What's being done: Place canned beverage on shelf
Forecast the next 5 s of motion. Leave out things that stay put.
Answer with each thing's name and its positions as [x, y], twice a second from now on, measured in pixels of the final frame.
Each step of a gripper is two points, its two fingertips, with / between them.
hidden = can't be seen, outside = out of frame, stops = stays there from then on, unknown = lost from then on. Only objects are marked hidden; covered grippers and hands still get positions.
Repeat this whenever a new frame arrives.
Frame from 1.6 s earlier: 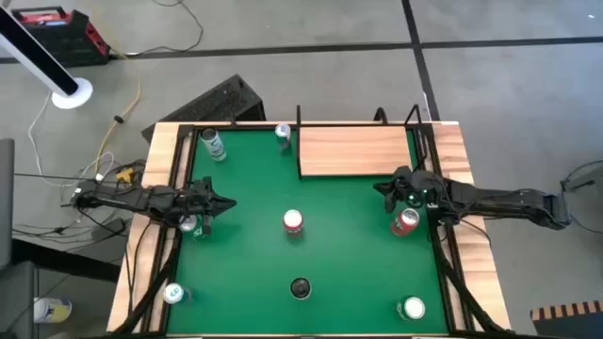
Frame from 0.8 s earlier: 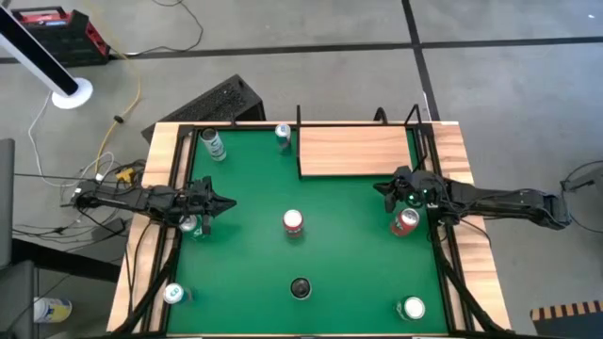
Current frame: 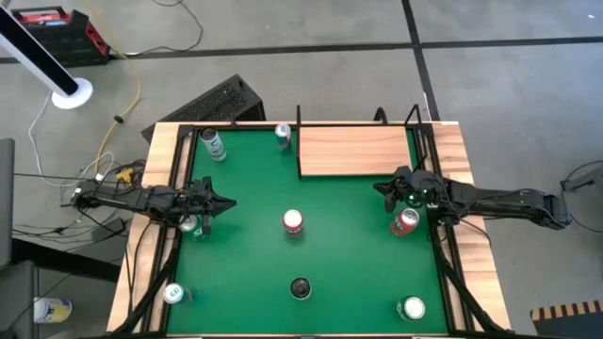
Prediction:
robot's left gripper: [236, 204]/[236, 204] [236, 204]/[236, 204] [236, 196]/[236, 196] [226, 170]/[226, 170] [234, 158]/[234, 158] [265, 145]/[269, 157] [277, 141]/[280, 162] [283, 147]/[285, 168] stops
robot's right gripper: [373, 186]/[374, 184] [373, 186]/[374, 184] [373, 185]/[374, 183] [373, 182]/[373, 180] [372, 165]/[373, 163] [380, 162]/[383, 157] [390, 196]/[395, 181] [402, 207]/[414, 195] [406, 211]/[421, 200] [402, 215]/[416, 205] [402, 214]/[416, 203]

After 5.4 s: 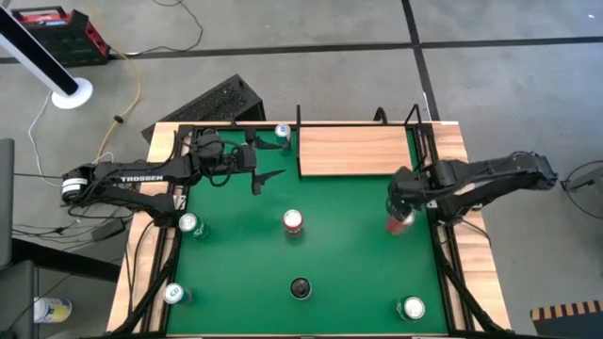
red Fanta can: [399, 221] [397, 222] [397, 222] [396, 222] [391, 222] [385, 222] [379, 222] [375, 224] [362, 232] [356, 244] [353, 252]
robot's left gripper: [283, 147]/[286, 168] [283, 147]/[286, 168] [283, 146]/[286, 167] [283, 146]/[286, 167] [283, 146]/[286, 167] [283, 146]/[286, 167] [283, 147]/[286, 167] [283, 145]/[286, 166] [282, 146]/[286, 166] [294, 163]/[294, 184] [293, 160]/[293, 181]
robot's right gripper: [397, 204]/[410, 192] [381, 196]/[392, 182] [379, 207]/[391, 191] [390, 221]/[402, 202] [397, 228]/[410, 209] [394, 226]/[404, 211] [386, 227]/[383, 206] [381, 227]/[381, 205] [376, 225]/[380, 204] [362, 241]/[364, 220] [359, 264]/[358, 243]

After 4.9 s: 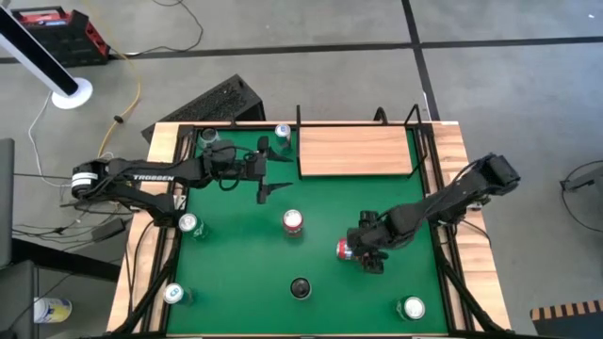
red Fanta can: [354, 250] [346, 260] [348, 259] [350, 204] [348, 155] [335, 148] [334, 150] stops
robot's right gripper: [360, 261]/[359, 240] [353, 268]/[352, 249] [353, 261]/[353, 243] [352, 210]/[359, 193] [343, 161]/[356, 151] [330, 154]/[344, 145] [328, 157]/[342, 148] [326, 162]/[342, 150] [325, 162]/[342, 149] [338, 171]/[353, 156] [340, 177]/[341, 177]

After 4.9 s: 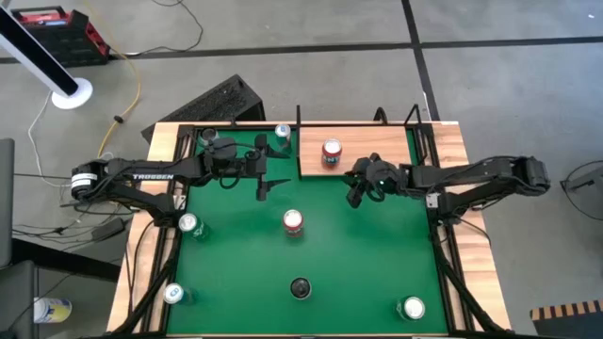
red Fanta can: [331, 153] [330, 152] [326, 149] [320, 144] [320, 142] [320, 137] stops
robot's left gripper: [290, 157]/[291, 178] [289, 159]/[290, 179] [288, 159]/[289, 179] [288, 160]/[289, 179] [288, 159]/[289, 179] [288, 160]/[289, 179] [287, 160]/[289, 179] [287, 160]/[289, 180] [288, 164]/[288, 183] [298, 206]/[291, 227] [300, 202]/[297, 225]
robot's right gripper: [341, 178]/[344, 174] [337, 169]/[337, 169] [333, 157]/[333, 157] [325, 159]/[325, 159] [319, 154]/[319, 153] [319, 146]/[319, 145] [319, 138]/[319, 138] [320, 145]/[320, 145] [324, 151]/[325, 151] [334, 167]/[334, 166] [338, 172]/[338, 171]

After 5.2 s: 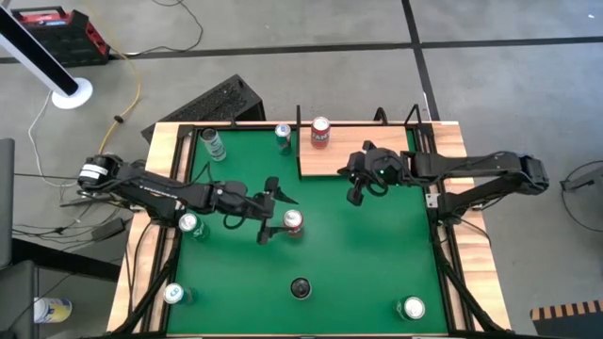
red Fanta can: [293, 224] [293, 224] [293, 224] [293, 223] [309, 204] [321, 157] stops
robot's left gripper: [299, 204]/[296, 227] [305, 207]/[302, 229] [301, 208]/[299, 229] [304, 210]/[301, 230] [322, 192]/[319, 210] [332, 146]/[331, 164] [340, 146]/[338, 162] [338, 148]/[336, 163] stops
robot's right gripper: [338, 171]/[338, 171] [338, 171]/[338, 171] [338, 169]/[339, 169] [340, 171]/[341, 170] [354, 170]/[354, 169] [359, 167]/[359, 166] [361, 161]/[361, 161] stops

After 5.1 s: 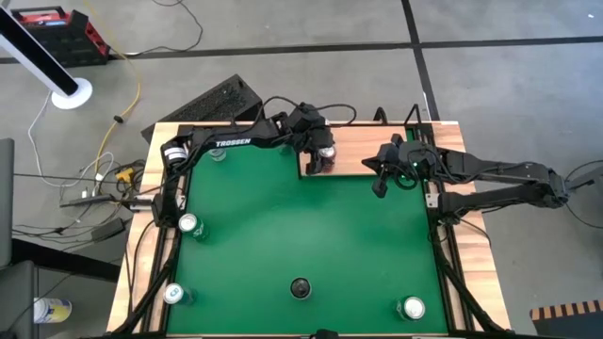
robot's left gripper: [335, 144]/[335, 162] [340, 141]/[338, 160] [321, 143]/[319, 162] [293, 153]/[293, 169] [274, 151]/[276, 166] [272, 153]/[274, 168] [251, 169]/[253, 182] [213, 206]/[214, 219] [209, 213]/[209, 228] [220, 207]/[220, 222] [217, 205]/[217, 225]
robot's right gripper: [362, 161]/[362, 161] [362, 162]/[362, 161] [348, 170]/[348, 170] [337, 170]/[337, 170] [329, 164]/[329, 163] [330, 166]/[330, 165] [335, 177]/[335, 176] [334, 177]/[334, 176] [333, 172]/[333, 172] [332, 170]/[332, 170] [333, 166]/[333, 165]

